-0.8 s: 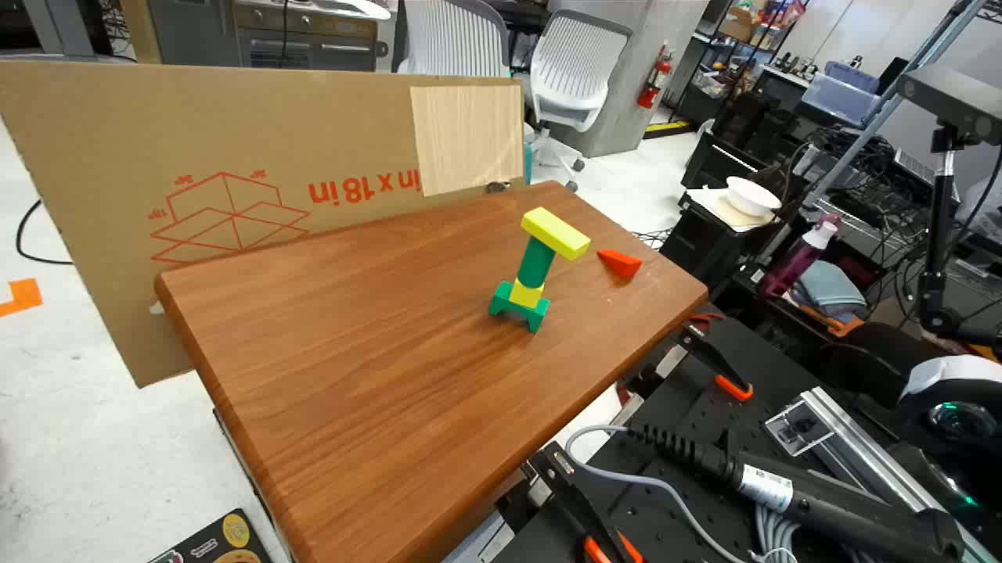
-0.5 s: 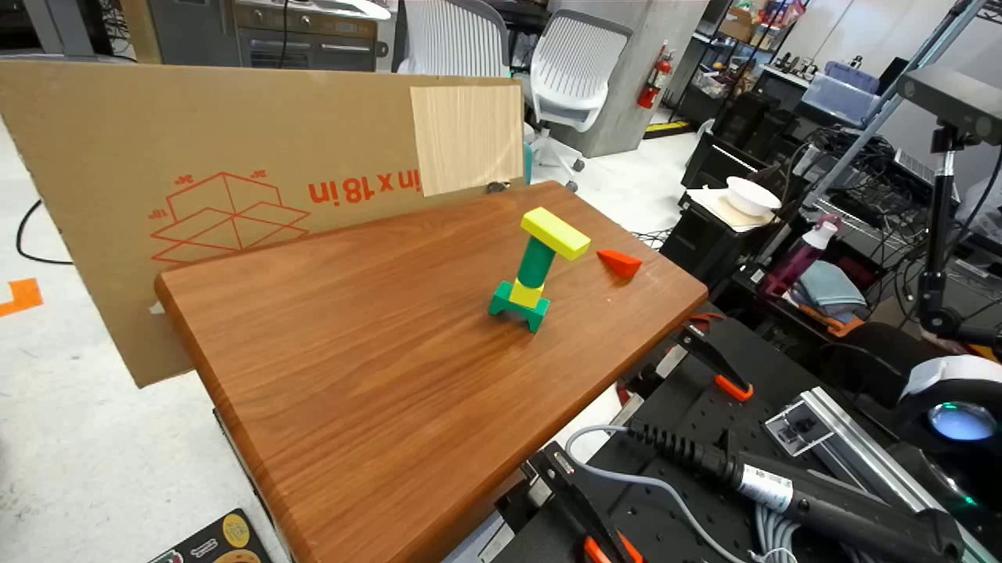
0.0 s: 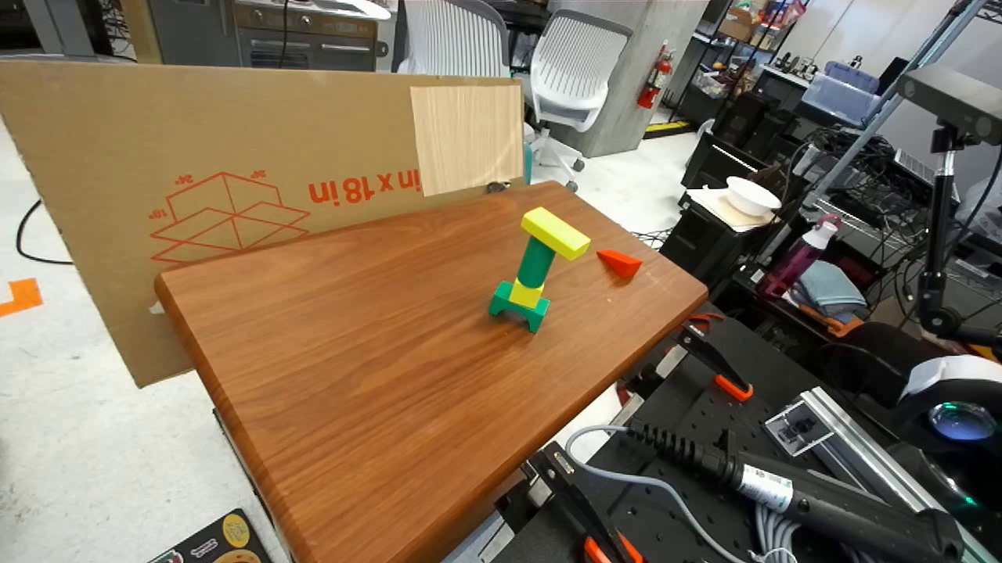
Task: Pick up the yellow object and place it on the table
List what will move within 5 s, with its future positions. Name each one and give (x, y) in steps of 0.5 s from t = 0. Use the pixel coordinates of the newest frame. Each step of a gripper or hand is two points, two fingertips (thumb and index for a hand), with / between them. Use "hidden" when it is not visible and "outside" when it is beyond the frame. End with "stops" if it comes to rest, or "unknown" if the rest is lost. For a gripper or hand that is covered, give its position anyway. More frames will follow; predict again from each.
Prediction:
gripper: outside outside (596, 74)/(528, 67) (580, 147)/(522, 149) (575, 194)/(519, 204) (582, 211)/(525, 226) (595, 206)/(539, 223) (602, 209)/(544, 229) (602, 214)/(543, 235) (588, 230)/(548, 245) (579, 237)/(558, 246)

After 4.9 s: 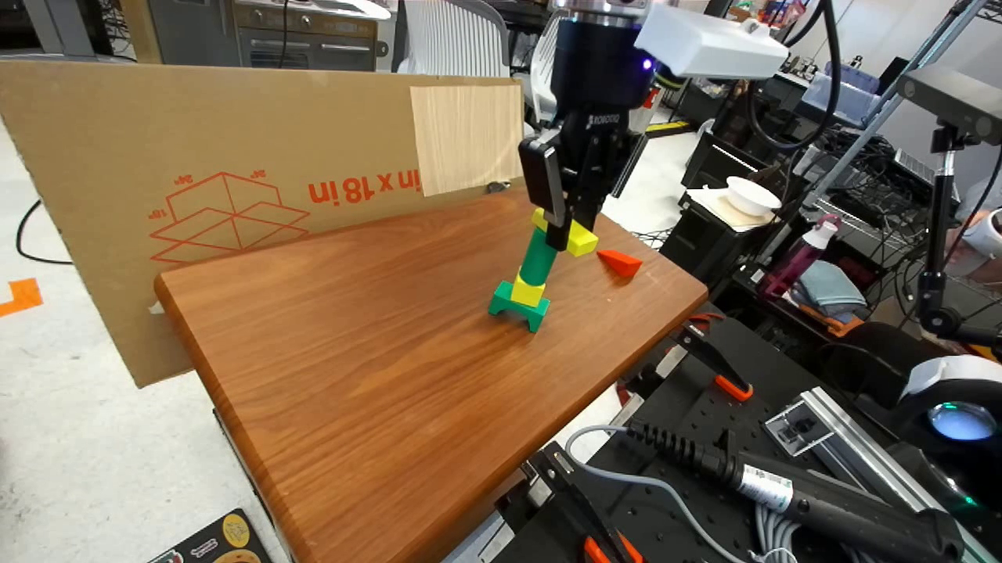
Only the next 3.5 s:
yellow rectangular block: (565, 231) (562, 223) (564, 211) (622, 232) (635, 265) (617, 282) (596, 285) (593, 285)
human hand: (974, 217)/(957, 241) (984, 219)/(967, 238) (982, 217)/(964, 238) (938, 231)/(916, 247) (907, 242)/(876, 259) (891, 247)/(857, 263) (897, 234)/(872, 257) outside
gripper: (579, 238)/(558, 246) (576, 231)/(555, 238) (577, 220)/(556, 227) (634, 238)/(615, 243) (655, 274)/(637, 277) (628, 294)/(610, 298) (609, 286)/(585, 292) (612, 261)/(564, 272)

